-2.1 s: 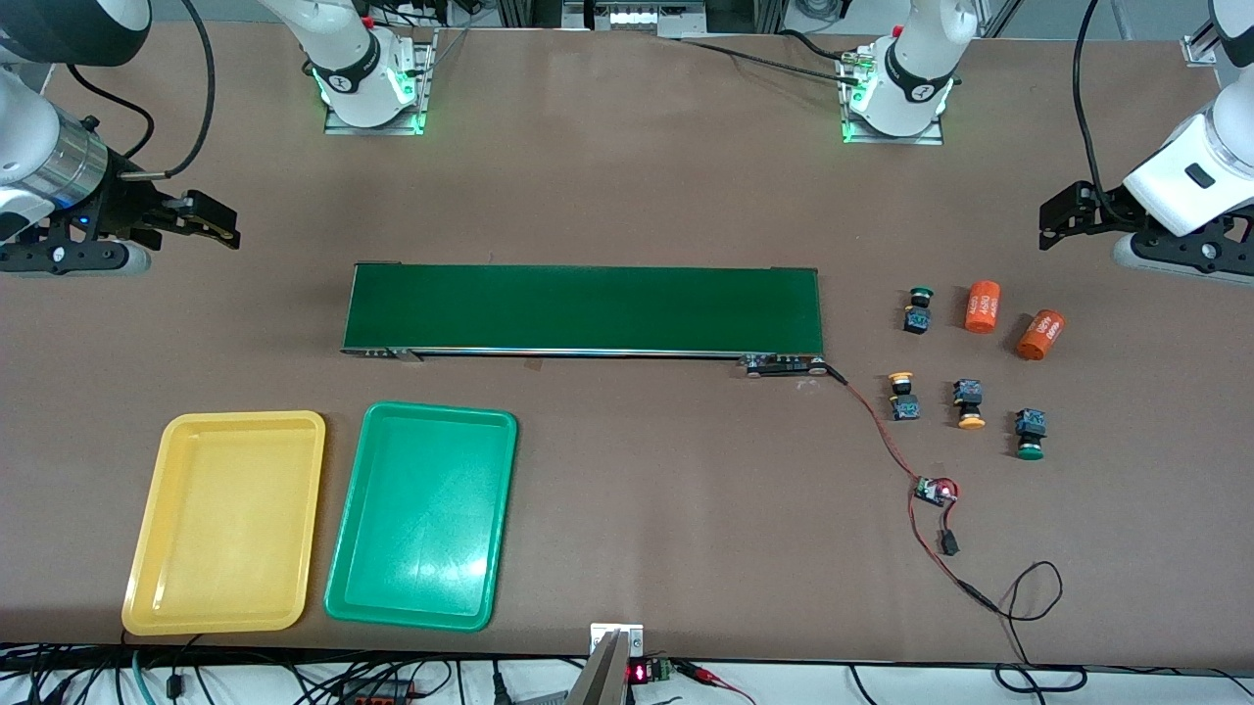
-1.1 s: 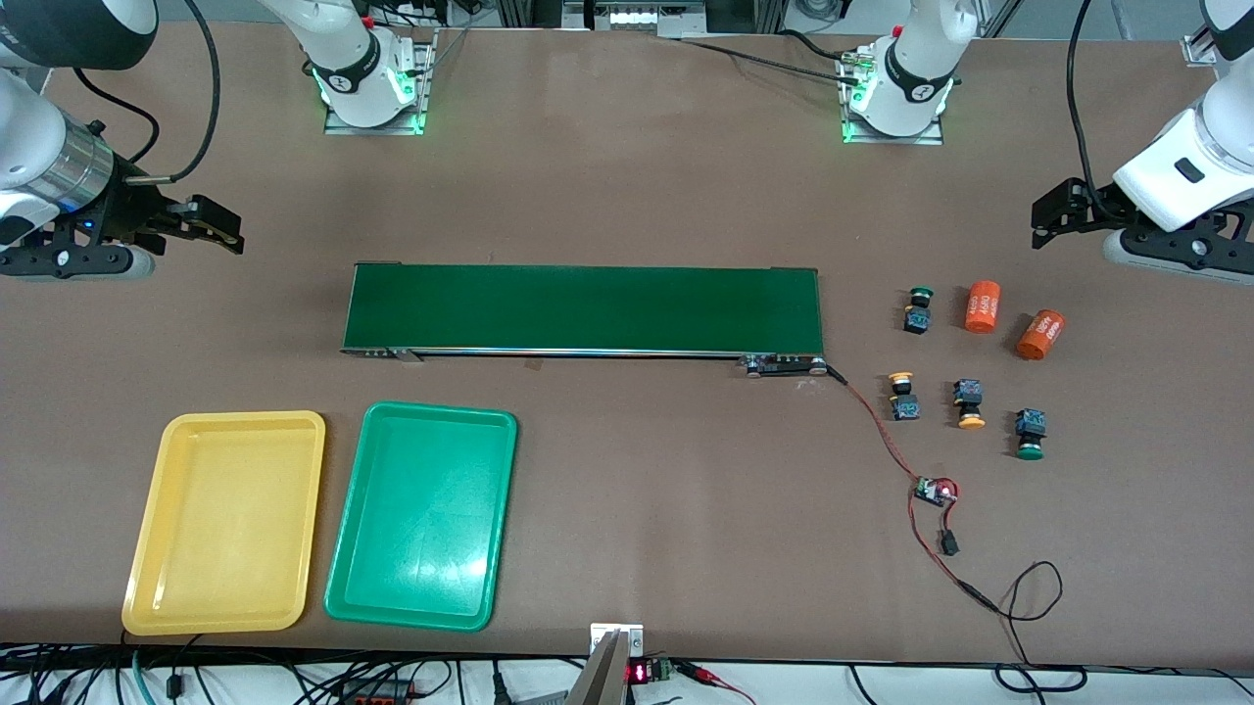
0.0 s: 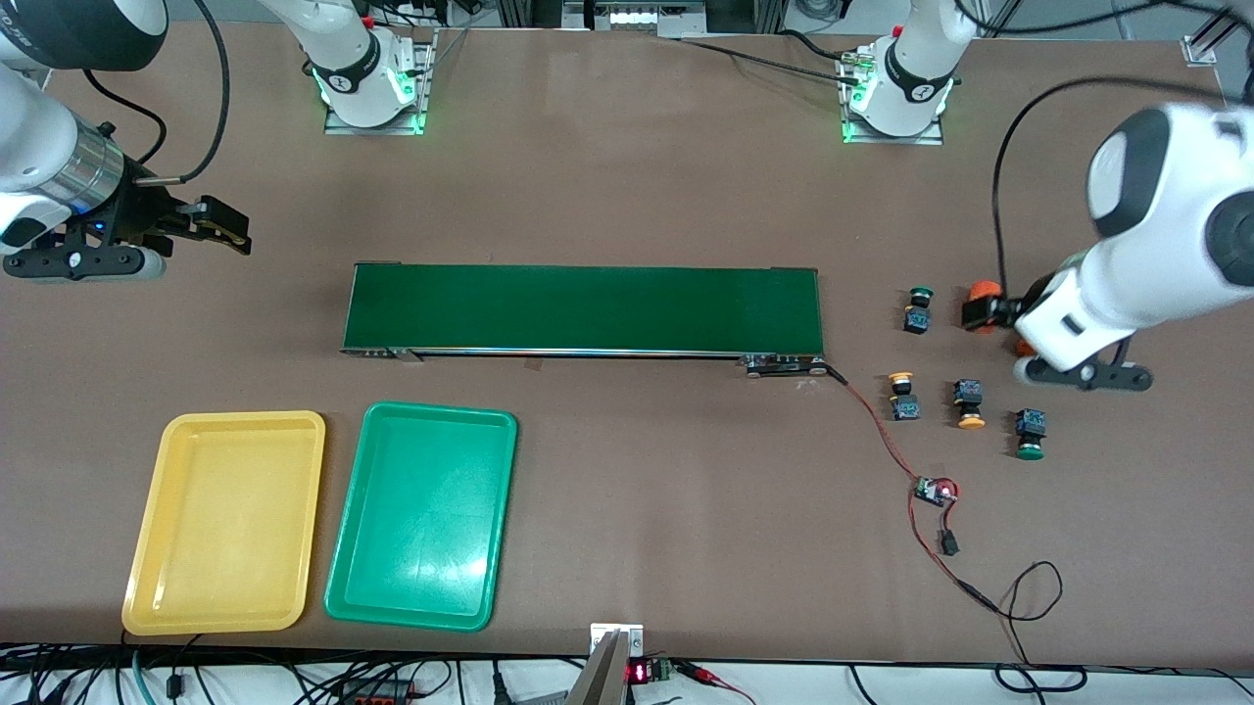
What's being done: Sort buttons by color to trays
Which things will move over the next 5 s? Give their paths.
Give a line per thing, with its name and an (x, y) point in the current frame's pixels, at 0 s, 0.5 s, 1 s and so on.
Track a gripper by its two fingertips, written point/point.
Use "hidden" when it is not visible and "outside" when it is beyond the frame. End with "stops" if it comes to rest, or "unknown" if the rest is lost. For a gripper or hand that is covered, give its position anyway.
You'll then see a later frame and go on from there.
yellow push button: (903, 396) (903, 396) (903, 396) (903, 396) hidden hidden hidden hidden (724, 313) (713, 313) (700, 313)
robot's left gripper: (972, 322)/(1040, 327) (918, 390)/(976, 393) (882, 403)/(930, 403) (890, 401)/(913, 400) (830, 337)/(856, 339) (749, 312)/(773, 313) (739, 310)/(787, 311) (861, 339)/(922, 343) (1016, 333)/(1068, 358) (1040, 333)/(1088, 361) (1029, 331)/(1064, 356)

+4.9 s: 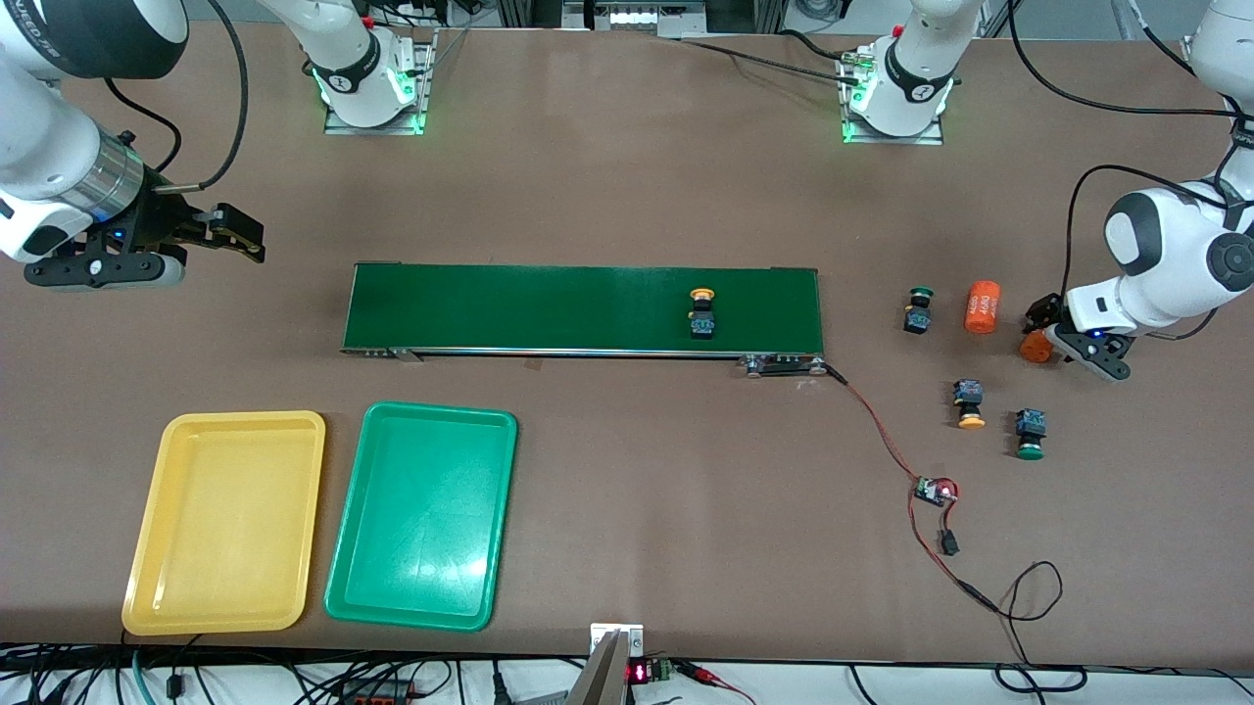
yellow push button: (701, 313) (690, 313) (679, 313) (668, 313) (655, 313) (644, 313) (631, 313) (617, 311) (606, 311) (593, 311) (582, 311)
orange cylinder: (1042, 339) (1065, 369) (957, 352) (783, 302) (744, 307) (734, 307) (721, 307) (708, 307) (695, 307) (683, 307) (668, 302)
yellow push button: (968, 403) (968, 403) (968, 403) (968, 403) (968, 403) (968, 403) (968, 403) hidden (967, 403) (950, 398) (882, 361)
robot's left gripper: (1029, 329)/(1068, 356) (1049, 362)/(1071, 382) (963, 344)/(974, 374) (785, 290)/(787, 319) (742, 294)/(742, 322) (763, 285)/(768, 339) (878, 308)/(916, 354) (948, 364)/(999, 397) (948, 395)/(999, 405) (943, 394)/(967, 398) (883, 356)/(908, 359)
robot's right gripper: (187, 260)/(258, 257) (187, 260)/(258, 257) (188, 261)/(259, 257) (191, 261)/(261, 258) (192, 260)/(263, 256) (258, 279)/(325, 274) (395, 306)/(457, 305) (459, 310)/(518, 315) (503, 301)/(560, 309) (512, 306)/(568, 313) (524, 304)/(579, 310)

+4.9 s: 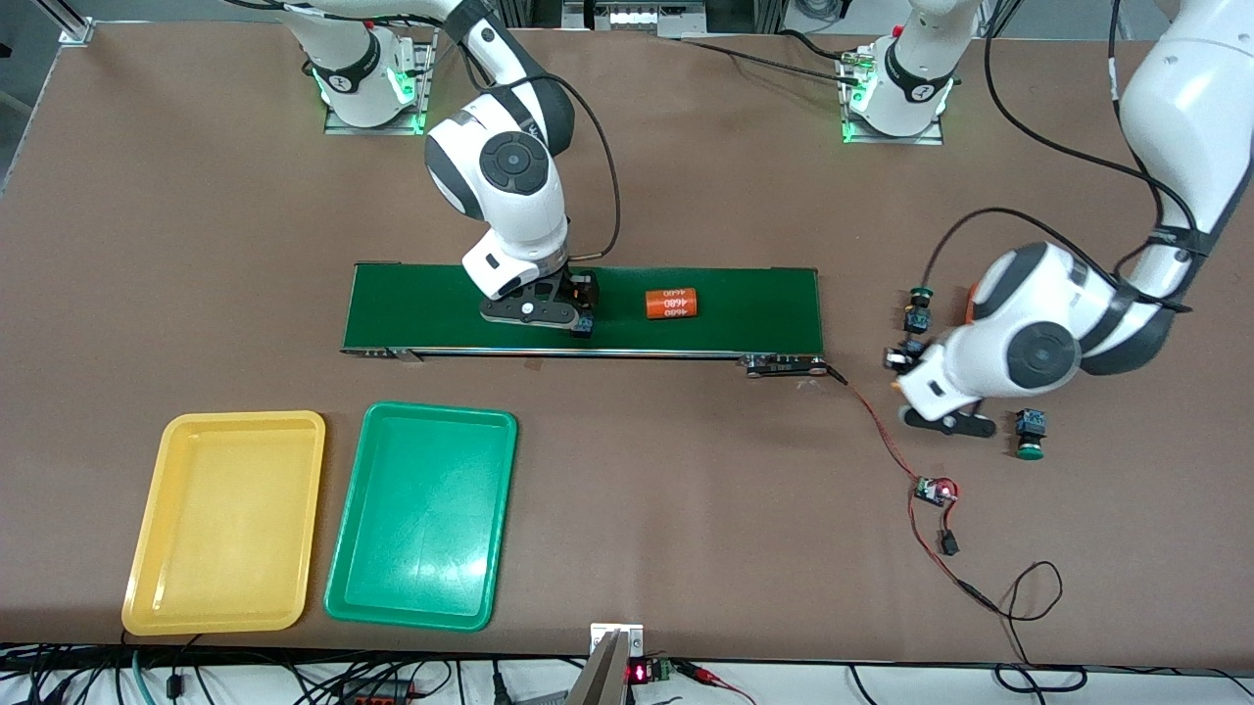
yellow push button: (582, 311) hidden hidden hidden hidden hidden (255, 463) stops
orange cylinder: (670, 304) (657, 294) (646, 296) (635, 298) (622, 298) (608, 298) (595, 298) (582, 297) (569, 296) (557, 296) (545, 296)
yellow push button: (901, 368) (772, 319) (765, 316) (762, 313) (753, 309) (740, 309) (727, 309) (713, 309) (700, 309) (688, 309) (676, 309)
green push button: (1029, 435) (1029, 435) (1029, 435) (1029, 435) (1029, 435) (1029, 435) (1025, 432) (985, 404) (921, 364) hidden hidden
robot's left gripper: (897, 364)/(922, 368) (785, 310)/(810, 311) (763, 305)/(795, 305) (793, 330)/(850, 327) (943, 408)/(1006, 415) (1016, 446)/(1075, 457) (1015, 434)/(1048, 441) (978, 410)/(1000, 414) (878, 348)/(902, 351) (778, 310)/(801, 313) (758, 308)/(783, 311)
robot's right gripper: (521, 304)/(576, 310) (535, 311)/(589, 315) (538, 334)/(577, 337) (519, 355)/(542, 358) (385, 407)/(412, 408) (246, 461)/(273, 458) (237, 488)/(263, 485) (213, 494)/(266, 488) (240, 448)/(302, 442) (338, 365)/(400, 365) (440, 314)/(499, 320)

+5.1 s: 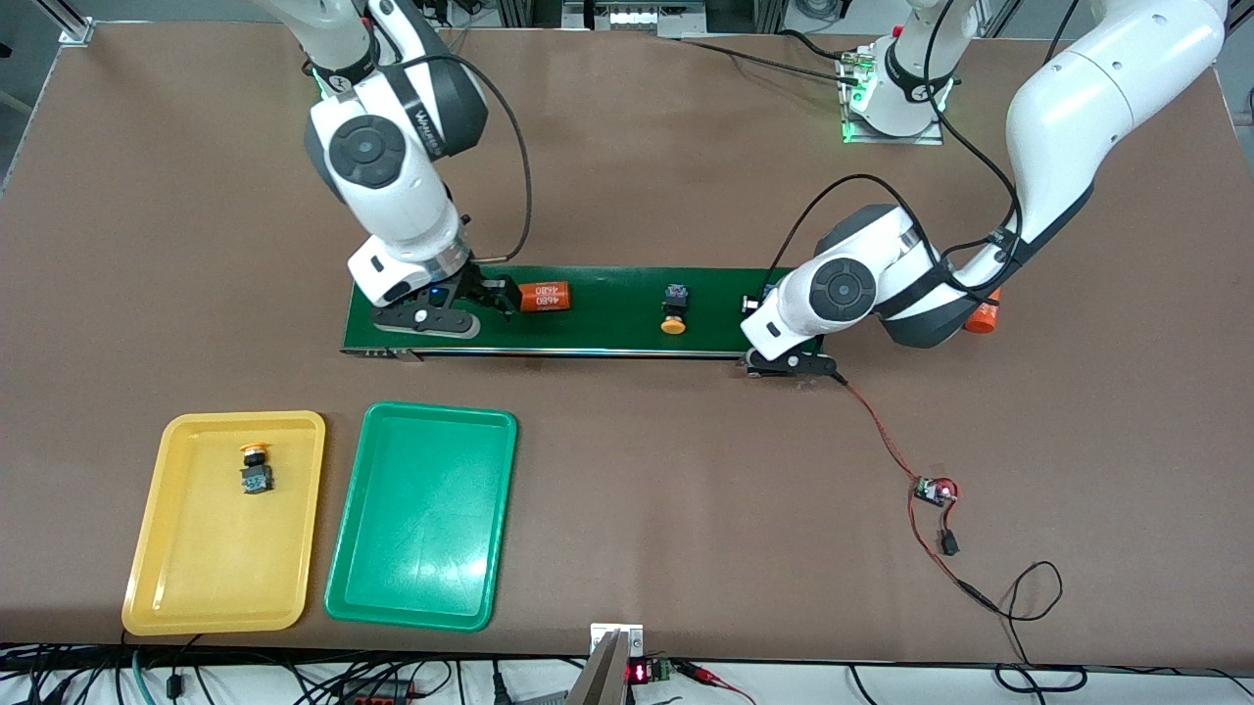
orange cylinder: (543, 296) (532, 296) (519, 296) (507, 296) (496, 296) (483, 296) (470, 296) (460, 294) hidden (437, 294) (425, 294)
yellow push button: (674, 309) (663, 309) (650, 309) (638, 309) (625, 309) (614, 309) (601, 310) (588, 318) hidden (345, 414) (196, 446)
green push button: hidden (763, 311) (750, 311) (738, 311) (727, 311) (714, 311) (703, 311) (692, 310) (679, 309) (668, 309) (657, 309)
orange cylinder: (982, 305) hidden (982, 305) (982, 305) (982, 305) (982, 306) (987, 308) (971, 336) (904, 346) (827, 326) (780, 320)
robot's left gripper: (759, 310)/(788, 314) (807, 326)/(866, 326) (920, 356)/(981, 363) (985, 373)/(1046, 381) (1005, 334)/(1061, 344) (966, 307)/(1013, 319) (972, 310)/(995, 322) (976, 334)/(998, 353) (889, 338)/(906, 362) (812, 323)/(815, 351) (772, 310)/(773, 338)
robot's right gripper: (445, 312)/(504, 318) (469, 308)/(526, 318) (537, 291)/(592, 296) (555, 303)/(610, 309) (566, 303)/(620, 310) (569, 301)/(622, 307) (575, 296)/(620, 302) (579, 308)/(601, 311) (473, 351)/(498, 354) (337, 400)/(364, 401) (196, 444)/(224, 442)

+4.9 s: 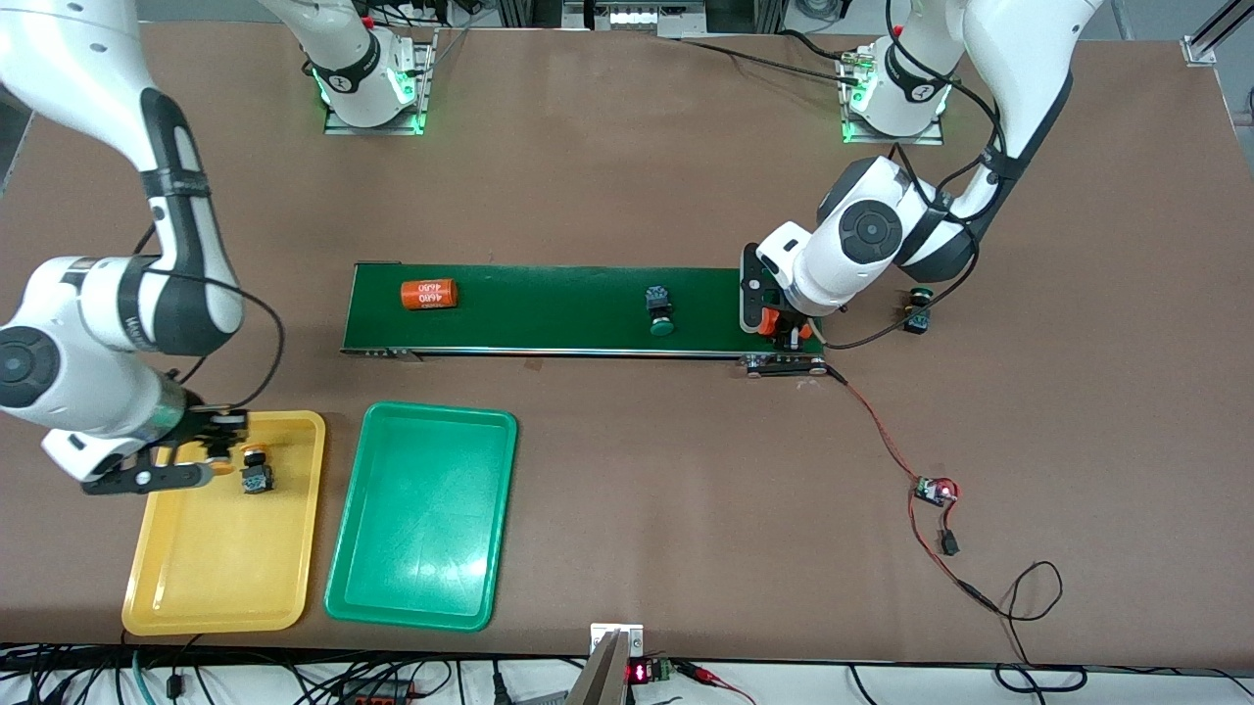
orange cylinder: (427, 294) (415, 294) (403, 294) (391, 294) (380, 292) (368, 292) (356, 292) (343, 292) (323, 301) (302, 312) (300, 313)
yellow push button: (196, 443) (196, 468) (197, 492) (208, 497) stops
green push button: (658, 309) (647, 309) (635, 309) (623, 309) (611, 309) (599, 309) (587, 309) (574, 309) (562, 309) (550, 309) (538, 309)
orange cylinder: (782, 321) (771, 314) (759, 307) (748, 307) (735, 307) (723, 307) (711, 307) (700, 307) (687, 307) (675, 307) (663, 307)
green push button: (917, 309) (917, 309) (917, 309) (917, 309) (917, 309) (893, 308) (864, 307) (836, 306) (807, 305) (779, 305) (765, 305)
robot's left gripper: (772, 311)/(773, 338) (791, 296)/(798, 348) (857, 287)/(904, 320) (918, 297)/(969, 313) (902, 313)/(951, 322) (905, 315)/(928, 319) (916, 330)/(939, 329) (836, 320)/(859, 319) (776, 312)/(798, 314) (782, 305)/(839, 310) (887, 276)/(955, 287)
robot's right gripper: (210, 438)/(239, 436) (177, 476)/(205, 471) (185, 491)/(212, 485) (173, 494)/(229, 483) (183, 469)/(247, 457) (245, 413)/(306, 409) (351, 354)/(411, 354) (417, 322)/(473, 325) (429, 317)/(485, 319) (455, 306)/(511, 304) (456, 306)/(511, 306)

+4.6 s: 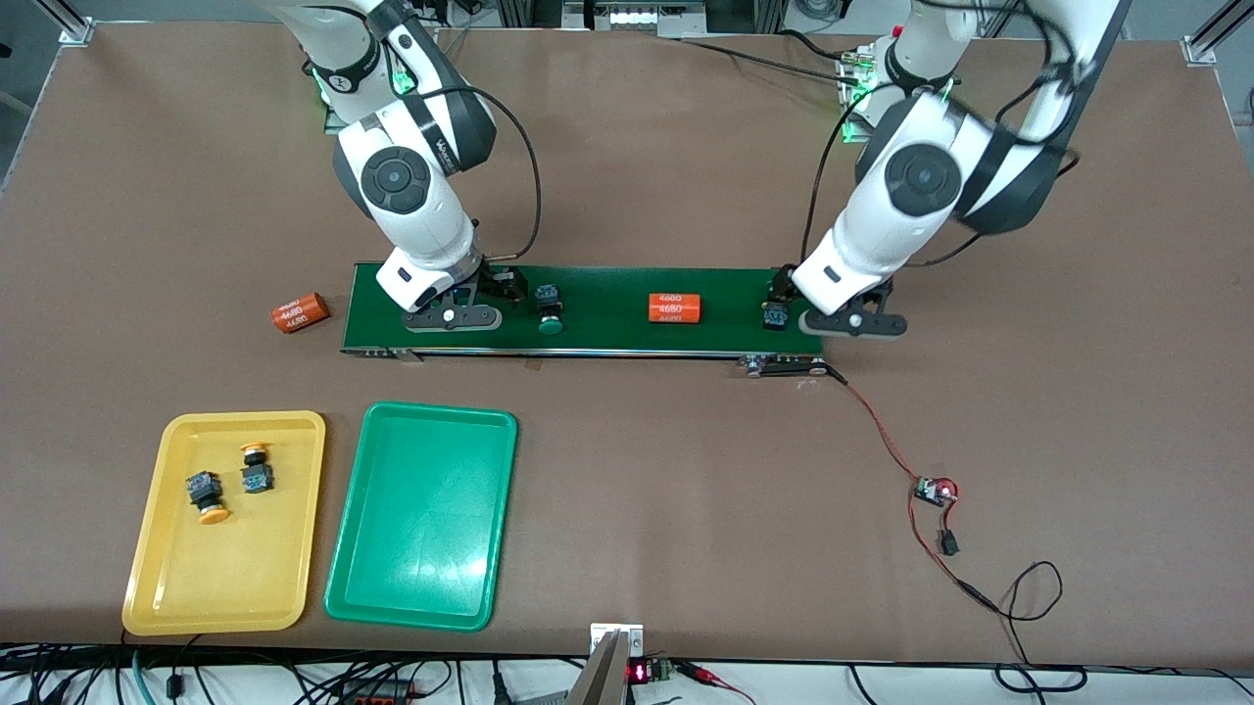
green push button: (549, 309) (536, 309) (524, 309) (513, 309) (501, 309) (492, 309) (428, 355) (398, 453) (403, 475) stops
orange cylinder: (674, 307) (662, 307) (649, 307) (637, 307) (625, 307) (612, 307) (601, 307) (590, 306) (579, 305) (568, 305) (556, 305)
green push button: (776, 305) (764, 305) (751, 304) (739, 304) (728, 304) (716, 304) (705, 304) (692, 304) (682, 304) (672, 304) (660, 304)
robot's left gripper: (788, 301)/(847, 305) (904, 273)/(974, 285) (1051, 210)/(1140, 222) (1059, 241)/(1148, 253) (1062, 245)/(1151, 257) (1061, 245)/(1151, 257) (1056, 262)/(1142, 272) stops
robot's right gripper: (455, 306)/(511, 305) (456, 306)/(511, 306) (459, 307)/(513, 307) (465, 309)/(518, 308) (474, 308)/(521, 307) (482, 313)/(505, 313) (406, 369)/(433, 368) (381, 462)/(406, 461) (382, 482)/(423, 479) (345, 465)/(404, 462) (348, 375)/(407, 377)

